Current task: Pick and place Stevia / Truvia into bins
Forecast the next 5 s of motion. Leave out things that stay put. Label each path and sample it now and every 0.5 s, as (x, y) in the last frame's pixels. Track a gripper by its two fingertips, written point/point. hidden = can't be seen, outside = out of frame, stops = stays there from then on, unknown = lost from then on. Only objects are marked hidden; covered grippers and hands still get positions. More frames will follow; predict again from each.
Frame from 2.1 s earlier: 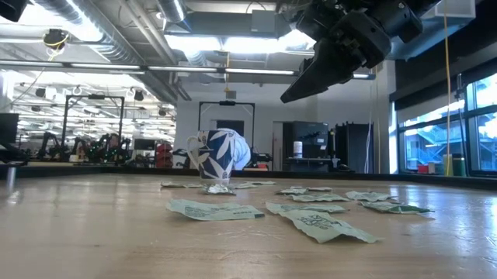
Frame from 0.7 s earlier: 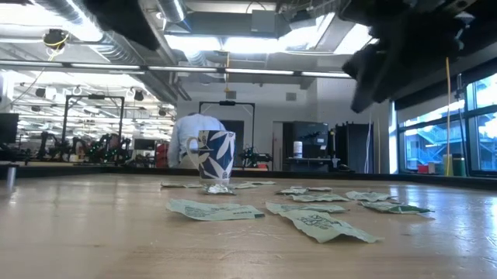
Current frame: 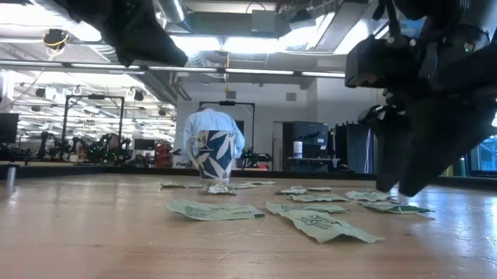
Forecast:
green and white sweetener packet: (396, 208) (396, 208) (396, 208) (394, 205) (392, 203) (408, 156) hidden hidden hidden hidden hidden
robot's left gripper: (186, 62)/(187, 60) (188, 59)/(188, 57) (187, 60)/(188, 59) (186, 62)/(187, 60) (186, 63)/(186, 62) (186, 63)/(186, 62) (184, 65)/(184, 64) (183, 65)/(184, 64) (183, 65)/(184, 64) (187, 58)/(187, 57) (195, 79)/(194, 77)
robot's right gripper: (406, 194)/(383, 190) (405, 193)/(387, 190) (403, 194)/(390, 191) (404, 205)/(391, 201) (406, 217)/(400, 214) (406, 165)/(406, 165) outside outside outside outside (408, 89)/(397, 94)

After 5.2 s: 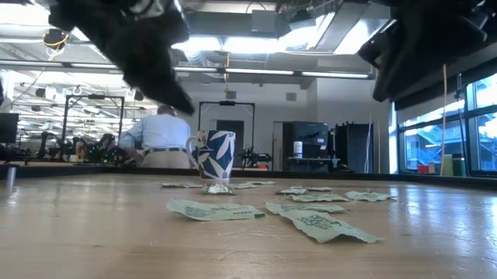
pale green Stevia packet: (182, 185) (182, 185) (187, 184) (176, 162) (134, 71) (11, 33) hidden hidden hidden hidden hidden
robot's left gripper: (193, 115)/(192, 113) (177, 166)/(176, 167) (174, 190)/(173, 192) (175, 169)/(175, 169) (122, 42)/(122, 42) outside outside outside (7, 18)/(2, 7) (178, 23)/(172, 12) (234, 131)/(227, 128)
robot's right gripper: (387, 94)/(377, 98) (368, 67)/(359, 74) (370, 71)/(362, 78) (370, 71)/(362, 78) (371, 79)/(363, 85) (372, 83)/(364, 88) (372, 82)/(363, 88) (372, 81)/(363, 87) stops

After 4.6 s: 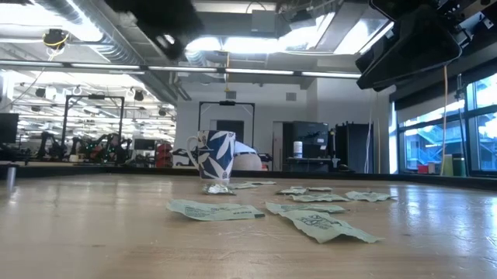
pale green Stevia packet: (214, 210) (214, 210) (217, 210) (228, 209) (175, 156) (81, 70) hidden hidden hidden hidden hidden
robot's left gripper: (200, 30)/(193, 19) (243, 138)/(236, 135) (243, 198)/(237, 199) (236, 226)/(233, 227) (226, 141)/(226, 141) (135, 37)/(135, 36) outside outside outside outside (3, 44)/(1, 36)
robot's right gripper: (370, 78)/(361, 84) (370, 79)/(361, 84) (370, 79)/(361, 84) (371, 80)/(362, 85) (371, 80)/(362, 85) (373, 83)/(364, 88) (373, 83)/(364, 89) (371, 80)/(363, 86) (356, 65)/(345, 71) (350, 120)/(336, 124) (326, 204)/(315, 202)

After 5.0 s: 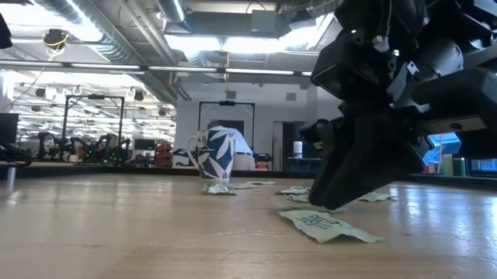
pale green Stevia packet: (310, 206) (310, 200) (294, 151) (279, 103) (266, 65) (264, 67) (257, 55) (218, 35) (65, 28) hidden hidden
robot's left gripper: (3, 44)/(1, 36) (32, 51)/(31, 45) (120, 18)/(117, 9) (189, 39)/(180, 41) (252, 64)/(242, 74) (261, 46)/(252, 51) (249, 55)/(249, 55) (215, 25)/(214, 25) (64, 14)/(64, 14) outside outside
robot's right gripper: (326, 204)/(315, 202) (326, 212)/(325, 212) (314, 184)/(314, 184) (282, 104)/(282, 104) (278, 74)/(278, 74) (274, 77)/(274, 77) (274, 72)/(273, 72) (289, 70)/(269, 87) (324, 79)/(289, 96) (326, 131)/(296, 138) (316, 150)/(292, 155)

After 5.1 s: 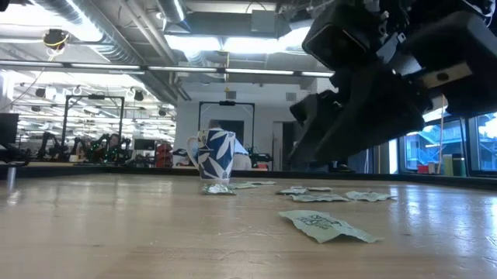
pale green Stevia packet: (327, 226) (327, 226) (326, 226) (318, 214) (311, 187) (288, 134) (234, 55) (219, 19) (216, 10) (193, 11) (147, 14)
robot's left gripper: outside outside outside outside outside outside outside (204, 27)/(192, 29) (218, 1)/(211, 1) outside (156, 2)/(156, 1)
robot's right gripper: (319, 159)/(295, 162) (331, 163)/(303, 166) (314, 191)/(287, 190) (313, 221)/(295, 218) (310, 222)/(309, 222) (279, 146)/(279, 146) (225, 60)/(225, 60) (217, 39)/(217, 39) (214, 30)/(214, 30) (218, 27)/(214, 39) (267, 129)/(253, 136)

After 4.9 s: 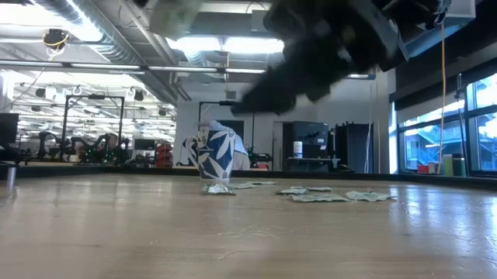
pale green Stevia packet: (175, 12) (36, 20) hidden hidden hidden hidden hidden hidden hidden hidden hidden
crinkled white and green sweetener packet: (218, 189) (218, 189) (218, 189) (218, 189) (218, 189) (218, 189) (218, 189) (218, 189) (216, 190) (234, 165) (275, 105)
robot's left gripper: outside (41, 13)/(40, 13) outside outside outside (145, 52)/(145, 45) (210, 134)/(211, 131) (217, 189)/(219, 188) (216, 189)/(216, 188) (227, 171)/(227, 171) (278, 105)/(278, 105)
robot's right gripper: (249, 100)/(237, 112) (290, 157)/(276, 157) (278, 136)/(266, 139) (272, 131)/(261, 135) (253, 115)/(246, 120) (318, 133)/(305, 139) (356, 131)/(338, 139) (361, 134)/(343, 142) (362, 135)/(344, 143) (321, 94)/(301, 102) (314, 88)/(295, 77)

